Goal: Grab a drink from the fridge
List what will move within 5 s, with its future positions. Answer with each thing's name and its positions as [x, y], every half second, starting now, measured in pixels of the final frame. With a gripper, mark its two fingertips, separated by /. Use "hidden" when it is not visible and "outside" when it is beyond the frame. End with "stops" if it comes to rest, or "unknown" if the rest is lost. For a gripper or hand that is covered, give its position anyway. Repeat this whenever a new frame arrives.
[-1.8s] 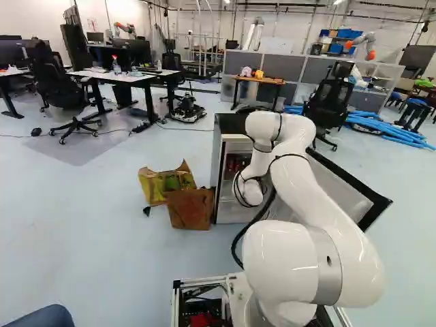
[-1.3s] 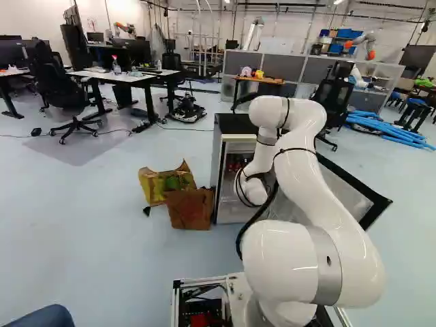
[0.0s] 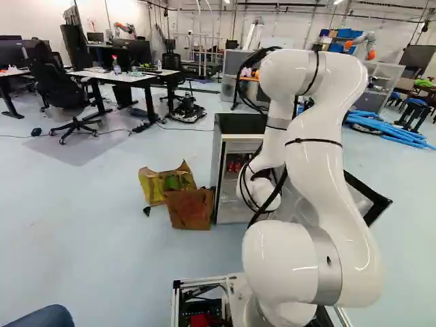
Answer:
robot's right gripper: [248, 169]/[257, 170] [251, 169]/[260, 170] [252, 163]/[261, 165] [253, 158]/[263, 159] [254, 155]/[264, 156] [255, 153]/[265, 154] [255, 150]/[265, 151] [255, 146]/[264, 148] [254, 143]/[264, 144] [254, 139]/[264, 140] [253, 134]/[263, 136]

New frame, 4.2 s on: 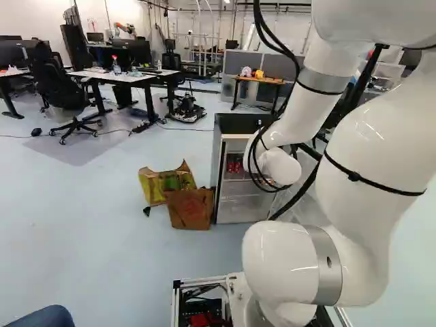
robot's right gripper: [254, 141]/[264, 143] [254, 137]/[263, 138] [253, 133]/[262, 134] [253, 128]/[262, 129] [252, 124]/[262, 125] [251, 124]/[261, 125] [250, 121]/[260, 121] [249, 118]/[258, 119] [248, 116]/[257, 117] [247, 113]/[255, 114] [245, 112]/[253, 113]

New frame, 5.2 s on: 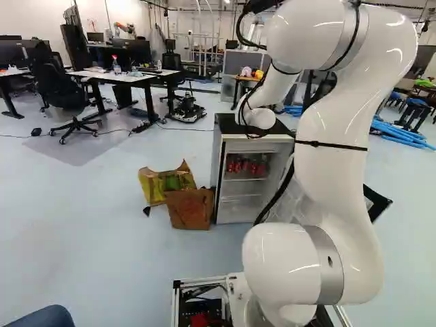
robot's right gripper: [243, 113]/[251, 114] [242, 113]/[250, 114] [242, 113]/[250, 113] [242, 113]/[250, 114] [242, 113]/[249, 114] [238, 113]/[254, 115] [235, 115]/[257, 116] [238, 118]/[261, 120] [247, 117]/[271, 120] [257, 116]/[282, 120] [267, 118]/[294, 122]

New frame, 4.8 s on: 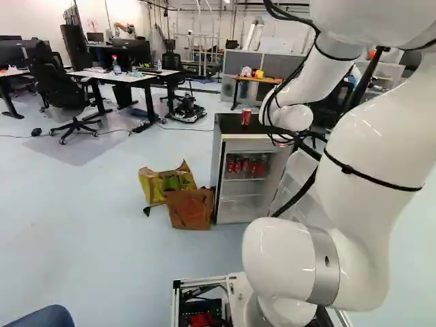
robot's right gripper: [263, 117]/[289, 121] [274, 119]/[302, 124] [287, 122]/[317, 129] [300, 125]/[332, 136] [312, 133]/[345, 148] [323, 138]/[357, 155] [330, 142]/[363, 161] [335, 145]/[367, 164] [336, 145]/[367, 165] [336, 145]/[365, 164] [336, 146]/[363, 165]

